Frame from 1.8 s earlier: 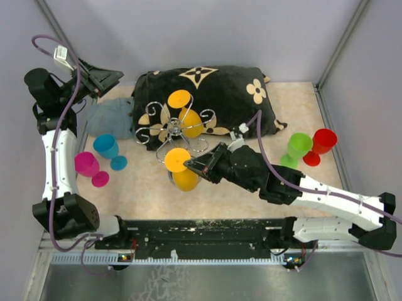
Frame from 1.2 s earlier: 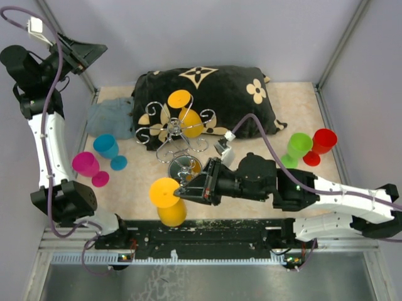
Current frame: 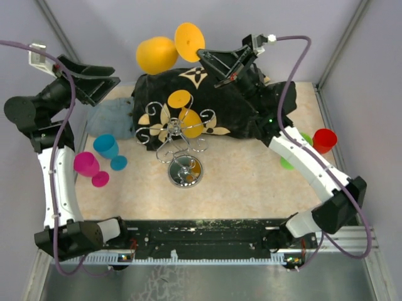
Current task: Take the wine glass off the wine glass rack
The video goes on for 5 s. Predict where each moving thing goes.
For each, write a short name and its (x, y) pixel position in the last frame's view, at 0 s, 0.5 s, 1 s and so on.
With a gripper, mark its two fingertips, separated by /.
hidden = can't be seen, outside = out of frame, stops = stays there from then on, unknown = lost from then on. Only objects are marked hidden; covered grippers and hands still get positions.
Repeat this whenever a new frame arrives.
yellow plastic wine glass: (166, 51) (161, 51) (159, 56) (157, 61) (149, 72) (125, 46) (88, 27) (109, 96) (118, 147) (123, 165) (125, 172)
robot's left gripper: (113, 68)/(118, 77) (137, 67)/(146, 96) (137, 66)/(147, 97) (136, 70)/(145, 98) (138, 87)/(139, 89) (126, 62)/(126, 62) (101, 25)/(101, 25) (108, 98)/(108, 98) (123, 156)/(123, 156) (128, 168)/(128, 168) (131, 174)/(131, 174)
robot's right gripper: (197, 51)/(197, 51) (197, 52)/(196, 53) (198, 60)/(198, 60) (198, 63)/(197, 64) (185, 69)/(185, 70) (185, 74)/(178, 76) (205, 83)/(206, 83) (227, 107)/(239, 109) (232, 112)/(244, 115) (235, 114)/(247, 116) (235, 114)/(247, 117)

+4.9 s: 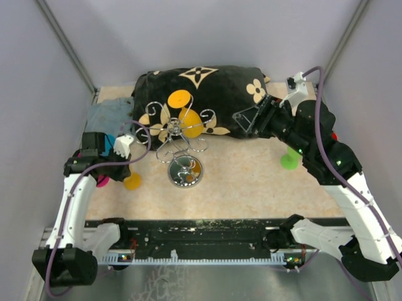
robot's left gripper: (131, 174)/(131, 174) (126, 171)/(134, 175) (106, 126)/(124, 136) (100, 103)/(121, 111) (124, 74)/(135, 74) (146, 81)/(146, 75) (166, 95)/(165, 89) (168, 101)/(167, 96) (172, 101)/(171, 97) (172, 100)/(171, 98) (171, 96)/(171, 96)
robot's right gripper: (235, 114)/(247, 117) (235, 114)/(248, 117) (219, 92)/(232, 94) (198, 75)/(207, 80) (203, 77)/(213, 83) (228, 97)/(238, 101) (229, 100)/(240, 104) stops

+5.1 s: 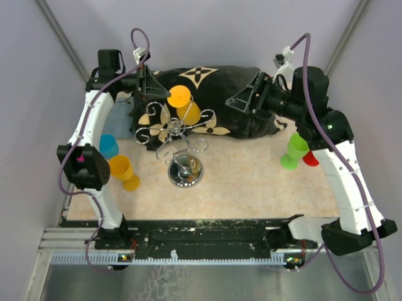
yellow plastic wine glass: (185, 107) (186, 107) (187, 107) (190, 106) (193, 106) (195, 109) (192, 112) (189, 113) (182, 110) (170, 96) (150, 68)
robot's left gripper: (171, 95)/(171, 95) (170, 92)/(170, 92) (175, 94)/(175, 94) (177, 93)/(177, 93) (179, 93)/(179, 93) (182, 96)/(182, 96) (177, 97)/(177, 97) (175, 102)/(175, 102) (164, 98)/(164, 98) (153, 86)/(153, 86) (140, 68)/(140, 68)

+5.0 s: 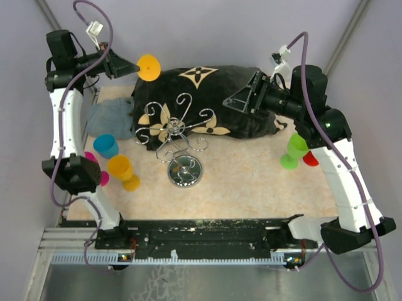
yellow plastic wine glass: (149, 68) (148, 83) (151, 101) (160, 112) (167, 102) (182, 110) (192, 116) (203, 117) (237, 101) (286, 84) (291, 125)
robot's left gripper: (139, 68)/(139, 68) (128, 90)/(128, 90) (138, 140)/(138, 140) (143, 147)/(143, 147) (148, 135)/(148, 135) (157, 131)/(157, 131) (162, 137)/(162, 137) (171, 133)/(171, 133) (164, 95)/(162, 125) (128, 42)/(147, 55) (118, 64)/(139, 71)
robot's right gripper: (224, 102)/(235, 106) (209, 79)/(219, 82) (201, 87)/(208, 90) (211, 99)/(216, 99) (208, 94)/(212, 94) (207, 88)/(211, 89) (209, 92)/(212, 95) (205, 106)/(205, 107) (217, 98)/(217, 98) (284, 74)/(284, 74) (297, 130)/(297, 130)

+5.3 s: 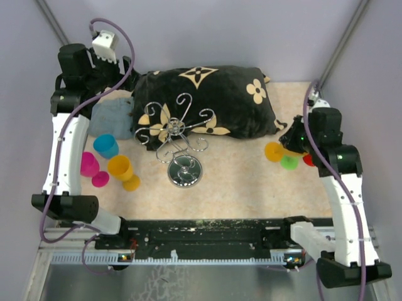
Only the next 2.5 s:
yellow plastic wine glass: (287, 148) (277, 152) (278, 157) (271, 154) stops
robot's left gripper: (121, 69)/(140, 75) (120, 71)/(139, 76) (120, 73)/(139, 79) (120, 74)/(139, 80) (120, 74)/(140, 81) (125, 94)/(144, 99)
robot's right gripper: (282, 139)/(283, 139) (271, 146)/(272, 146) (269, 152)/(270, 152) (262, 150)/(262, 150) (249, 145)/(269, 148) (262, 122)/(285, 127)

